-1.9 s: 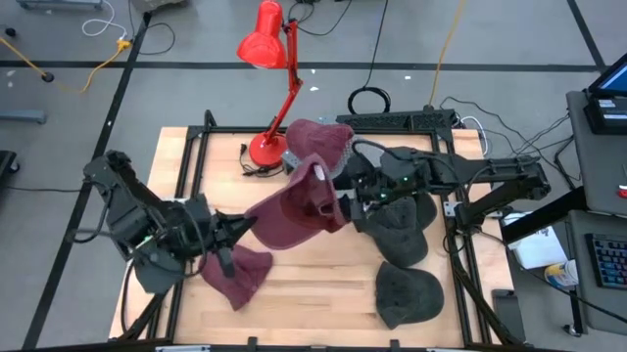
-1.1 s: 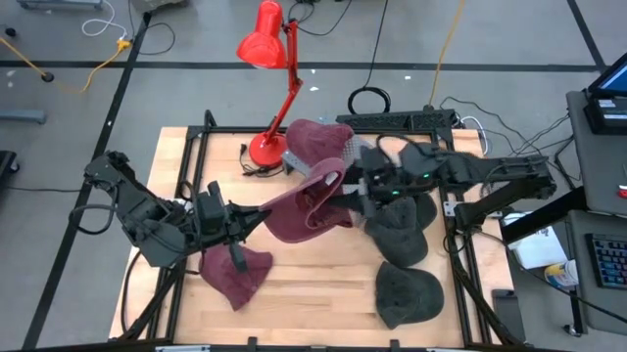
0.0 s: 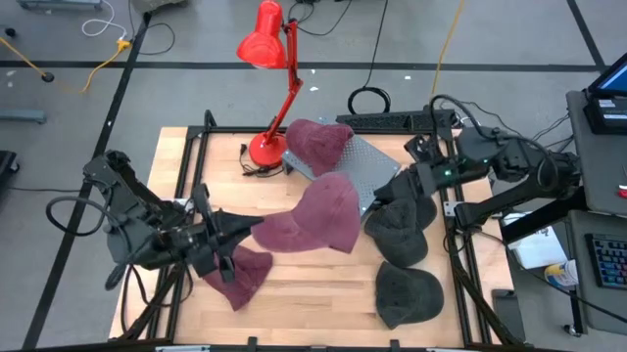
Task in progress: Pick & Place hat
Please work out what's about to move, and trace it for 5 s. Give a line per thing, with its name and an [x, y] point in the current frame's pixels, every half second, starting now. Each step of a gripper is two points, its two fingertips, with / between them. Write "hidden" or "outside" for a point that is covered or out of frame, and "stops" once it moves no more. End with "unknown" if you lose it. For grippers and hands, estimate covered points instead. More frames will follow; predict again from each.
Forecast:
maroon baseball cap: [312, 215] [317, 213] [328, 209] [348, 196] [371, 181] [394, 166] [372, 151] [349, 136] [331, 126] [320, 124] [308, 123]
robot's left gripper: [263, 221]/[264, 222] [265, 217]/[265, 218] [279, 210]/[279, 210] [283, 216]/[283, 217] [282, 212]/[283, 215] [281, 203]/[284, 217] [282, 210]/[284, 222] [279, 219]/[280, 232] [254, 203]/[254, 215] [244, 195]/[244, 207] [243, 196]/[244, 208]
robot's right gripper: [375, 193]/[375, 194] [367, 173]/[365, 184] [369, 171]/[365, 185] [373, 171]/[369, 182] [381, 173]/[381, 173] [391, 150]/[391, 150] [376, 137]/[376, 137] [354, 118]/[354, 118] [328, 95]/[328, 95] [314, 73]/[314, 73] [306, 90]/[306, 90]

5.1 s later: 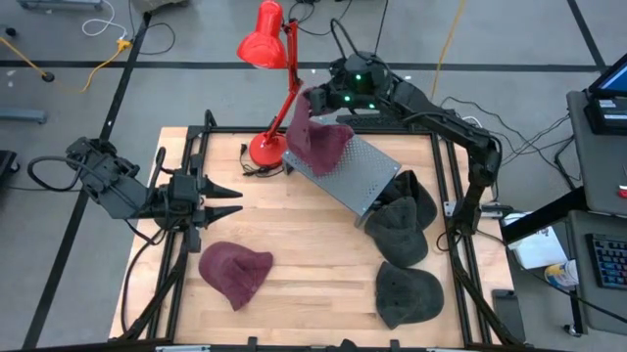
maroon baseball cap: [306, 122] [307, 128] [311, 135] [315, 141] [317, 143] stops
robot's left gripper: [243, 196]/[244, 208] [243, 196]/[244, 208] [244, 199]/[244, 210] [244, 199]/[244, 211] [244, 199]/[244, 211] [244, 199]/[244, 210] [244, 200]/[244, 210] [244, 210]/[243, 219] [255, 226]/[258, 232] [237, 238]/[244, 242] [225, 254]/[232, 258]
robot's right gripper: [306, 93]/[306, 93] [311, 106]/[311, 106] [326, 109]/[326, 109] [332, 128]/[332, 128] [338, 138]/[338, 138] [339, 135]/[348, 131] [364, 140]/[373, 135] [376, 157]/[383, 150] [382, 164]/[388, 156] [383, 167]/[388, 158] [383, 170]/[388, 160]

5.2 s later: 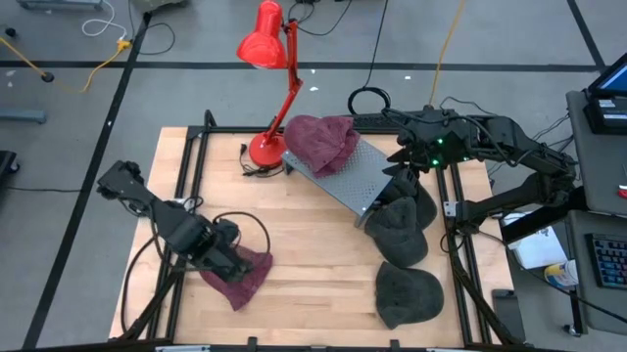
maroon baseball cap: [235, 274] [235, 274] [235, 274] [235, 274] [233, 274] [234, 272] [236, 271] [233, 271] [217, 264] [231, 249] [254, 232]
robot's left gripper: [217, 260]/[227, 266] [213, 260]/[231, 268] [220, 262]/[234, 268] [220, 261]/[230, 265] [219, 261]/[223, 262] [221, 261]/[222, 261] [224, 258]/[224, 258] [221, 256]/[221, 256] [206, 249]/[206, 249] [212, 231]/[212, 231] [241, 215]/[241, 215]
robot's right gripper: [383, 171]/[387, 161] [380, 174]/[385, 164] [375, 184]/[380, 175] [369, 184]/[374, 175] [363, 185]/[367, 177] [360, 183]/[364, 175] [358, 186]/[361, 177] [354, 188]/[356, 180] [352, 187]/[354, 179] [348, 179]/[349, 171] [363, 172]/[365, 162]

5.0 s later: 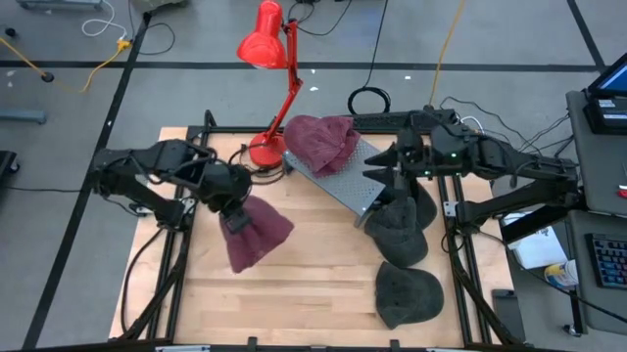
maroon baseball cap: [254, 232] [289, 202] [319, 183] [325, 176] [331, 169] [329, 169] [338, 184] [348, 183] [348, 145] [343, 127] [332, 118]
robot's left gripper: [241, 215]/[241, 215] [270, 189]/[270, 189] [299, 170]/[299, 170] [311, 150]/[311, 150] [311, 150]/[311, 150] [311, 149]/[311, 149] [288, 163]/[295, 172] [274, 182]/[283, 196] [269, 190]/[277, 204] [265, 191]/[271, 206] [264, 198]/[268, 211]
robot's right gripper: [363, 172]/[365, 162] [373, 182]/[374, 174] [375, 194]/[375, 188] [369, 182]/[371, 175] [351, 179]/[353, 171] [348, 178]/[348, 177] [359, 185]/[359, 185] [363, 168]/[363, 168] [364, 119]/[364, 119] [356, 89]/[356, 89] [331, 89]/[331, 89]

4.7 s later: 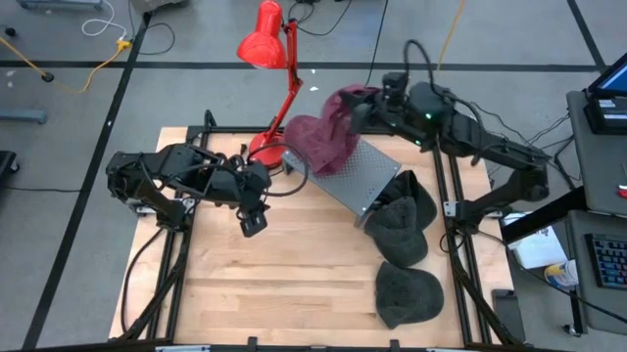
maroon baseball cap: [341, 119] [326, 117] [319, 120] [312, 124] [310, 127] [311, 129] [312, 132] [319, 137] stops
robot's right gripper: [342, 92]/[342, 92] [327, 86]/[327, 86] [309, 84]/[309, 84] [309, 91]/[309, 91] [307, 102]/[307, 102] [308, 111]/[308, 111] [321, 107]/[321, 107] [330, 122]/[330, 122] [331, 132]/[334, 130] [344, 134]/[354, 129] [374, 172]/[384, 167]

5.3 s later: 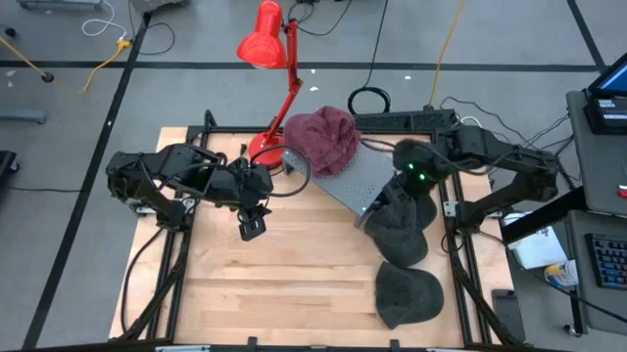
dark gray baseball cap: [397, 232] [397, 232] [397, 232] [397, 232] [397, 232] [397, 232] [395, 233] [396, 236] [398, 235] [405, 228] [410, 222]
robot's right gripper: [392, 200]/[403, 195] [406, 230]/[419, 227] [415, 252]/[429, 252] [411, 281]/[425, 281] [416, 265]/[429, 265] [407, 236]/[420, 237] [404, 225]/[416, 228] [406, 231]/[410, 232] [410, 227]/[410, 227] [414, 223]/[414, 223] [429, 212]/[429, 212]

